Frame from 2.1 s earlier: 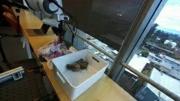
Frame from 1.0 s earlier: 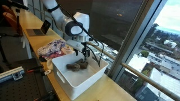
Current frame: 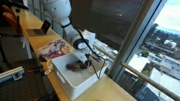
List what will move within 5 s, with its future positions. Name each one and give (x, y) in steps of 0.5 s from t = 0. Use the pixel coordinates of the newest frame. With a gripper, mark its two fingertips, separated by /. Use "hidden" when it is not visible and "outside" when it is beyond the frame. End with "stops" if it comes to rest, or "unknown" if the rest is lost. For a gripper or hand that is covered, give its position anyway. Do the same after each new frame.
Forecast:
brown plush animal: (78, 66) (75, 66) (76, 66) (83, 59) (87, 44) (76, 41) (69, 47) (67, 51) stops
gripper: (86, 67)/(80, 62) (81, 69)/(76, 64) (80, 67)/(77, 65) (87, 61)/(85, 60) (92, 41)/(91, 41) (78, 40)/(77, 40) (74, 44)/(70, 43) (73, 37)/(65, 36) (56, 36)/(48, 34) (52, 37)/(44, 36) (56, 39)/(48, 39)

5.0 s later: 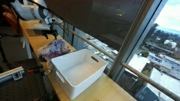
white plastic bin: (78, 72) (78, 72) (80, 73) (81, 74) (82, 74) stops
brown plush animal: (67, 51) (67, 51) hidden hidden hidden hidden (71, 54) stops
lavender checked garment: (52, 47) (52, 49) (55, 48) (57, 46) (60, 44) (66, 30) (81, 17) (91, 18) (95, 23) (90, 46) (80, 72)
magenta cloth: (55, 54) (55, 55) (58, 54) (61, 52) (63, 50) (69, 42) (92, 25) (109, 22) (103, 41) (97, 63) (88, 79)
off-white knitted cloth: hidden hidden hidden hidden (58, 54) (65, 43) (84, 30) (99, 24) (92, 45) (89, 63) hidden
dark navy cloth: (46, 57) (47, 57) (48, 57) (50, 57) (53, 57) (54, 57) (55, 56) stops
cream cloth: (53, 61) (53, 61) (55, 61) (56, 61) (58, 61) (58, 60) (59, 58) stops
pale pink cloth: (67, 52) (67, 52) (69, 52) (71, 51) (73, 51) (76, 47) (74, 54) stops
gripper: (56, 39)/(48, 39) (61, 52)/(54, 51) (66, 54)/(60, 53) (65, 52)/(63, 51) (65, 44)/(64, 43) (71, 26)/(70, 26) (90, 4)/(88, 4) outside (105, 18)/(102, 17) (100, 37)/(97, 35) (105, 33)/(94, 30)

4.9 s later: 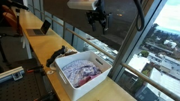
dark navy cloth: (55, 56) (55, 56) (55, 56) (55, 56) (54, 57) (53, 59) (50, 58) (47, 57) (51, 47) (59, 33) (73, 22)
cream cloth: (59, 58) (59, 58) (59, 58) (59, 58) (59, 59) (58, 60) (57, 60) (55, 59) (60, 52) (69, 39) (84, 29)
gripper: (105, 34)/(95, 31) (93, 29)/(83, 27) (79, 40)/(71, 38) (73, 51)/(65, 49) (65, 53)/(58, 51) (63, 58)/(56, 56) (60, 60)/(55, 58) (55, 55)/(53, 54) (58, 44)/(57, 44) (68, 30)/(66, 29) (83, 16)/(81, 16)

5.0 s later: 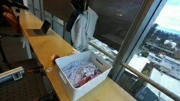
dark navy cloth: (73, 22) (80, 30) (78, 41) (75, 66) stops
cream cloth: (84, 29) (91, 39) (89, 50) (86, 74) stops
gripper: (83, 16)/(81, 16) (92, 24)/(89, 24) (89, 37)/(87, 37) (89, 41)/(84, 40) (89, 32)/(78, 30) (78, 29)/(69, 28) (74, 36)/(65, 36) (75, 44)/(67, 44) (82, 50)/(74, 50) (81, 54)/(74, 53) (77, 58)/(72, 56)

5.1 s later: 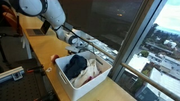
red plush radish with green leaves: (55, 59) (53, 60) (51, 61) stops
pale pink cloth: (75, 56) (74, 55) (73, 49) (80, 43) (93, 42) (93, 47) (93, 53) (90, 64) (88, 69) stops
gripper: (76, 58)/(71, 57) (69, 56)/(68, 55) (70, 44)/(69, 44) (80, 34)/(78, 34) (94, 31)/(92, 31) (96, 32)/(94, 32) (94, 38)/(89, 37) (95, 37)/(85, 35) (82, 42)/(72, 39) (71, 46)/(61, 43) (60, 51)/(50, 49)

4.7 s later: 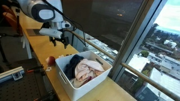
red plush radish with green leaves: (51, 61) (51, 61) (51, 61) (51, 61) (51, 61) (52, 61) (55, 56) (71, 45) (90, 40) (90, 43) (88, 51)
gripper: (65, 48)/(56, 46) (56, 54)/(46, 51) (54, 55)/(44, 53) (57, 55)/(48, 52) (56, 61)/(48, 58) (53, 65)/(47, 62) (55, 58)/(53, 57) (70, 45)/(68, 44) (87, 40)/(85, 40) (87, 42)/(86, 42) (90, 43)/(85, 42)

